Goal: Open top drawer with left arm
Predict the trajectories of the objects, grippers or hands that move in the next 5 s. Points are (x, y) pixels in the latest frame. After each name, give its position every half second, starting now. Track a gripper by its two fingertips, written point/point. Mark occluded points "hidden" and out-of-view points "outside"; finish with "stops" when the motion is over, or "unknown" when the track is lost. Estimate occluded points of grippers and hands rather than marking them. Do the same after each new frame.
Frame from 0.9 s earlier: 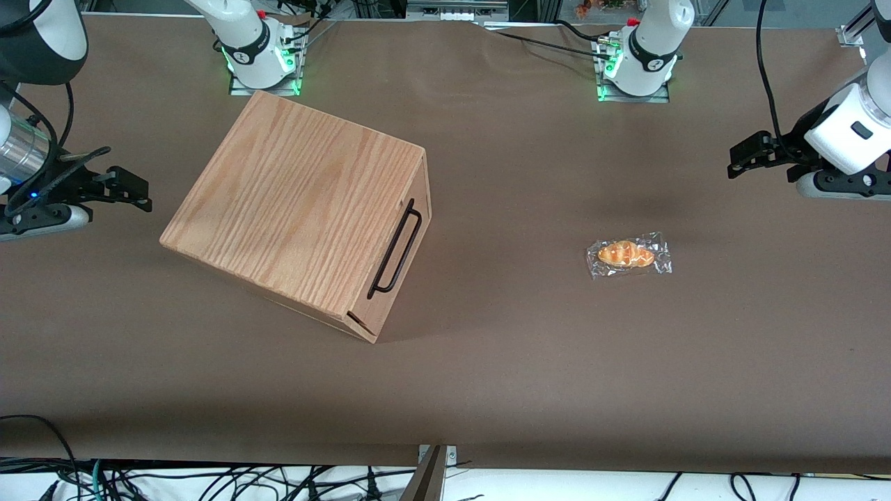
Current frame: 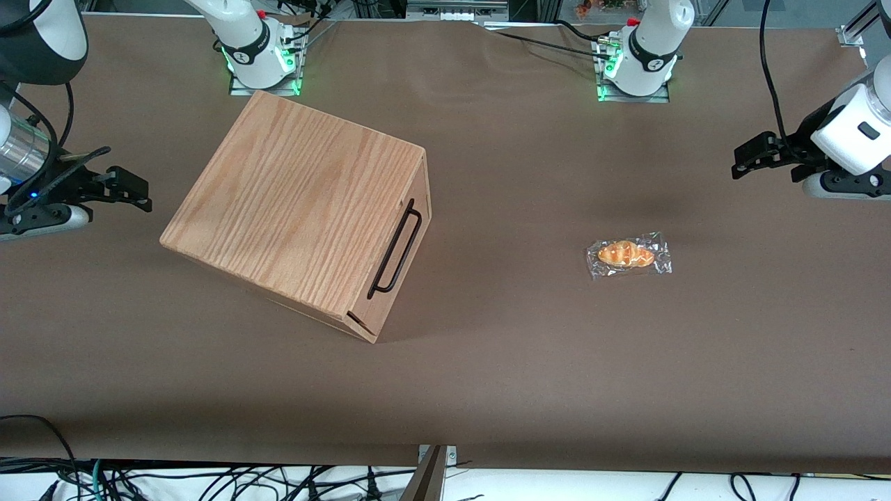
wooden top drawer with black handle: (320, 217) (320, 217) (320, 217) (320, 217) (320, 217) (320, 217) (320, 217) (320, 217) (320, 217) (324, 219) (344, 227)
gripper: (736, 173)/(791, 175) (734, 174)/(789, 176) (733, 174)/(788, 176) (696, 161)/(750, 168) (578, 181)/(625, 198) (474, 220)/(518, 234) (418, 234)/(460, 251) (397, 242)/(438, 259) (397, 245)/(437, 261) (402, 249)/(442, 265) (424, 258)/(464, 276)

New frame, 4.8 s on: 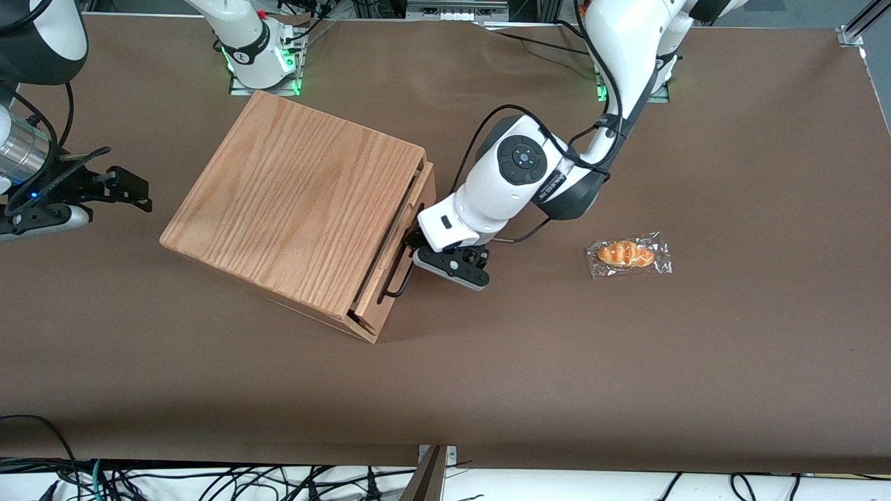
wooden top drawer with black handle: (330, 221) (373, 238) (400, 248) (416, 253) stops
gripper: (413, 255)/(453, 272) (458, 270)/(498, 287) (491, 279)/(531, 296) (502, 282)/(543, 300) (498, 280)/(539, 297) (497, 279)/(537, 296) (499, 273)/(540, 289) (524, 253)/(566, 269) (614, 221)/(663, 236) (710, 195)/(766, 202) (711, 174)/(768, 178)

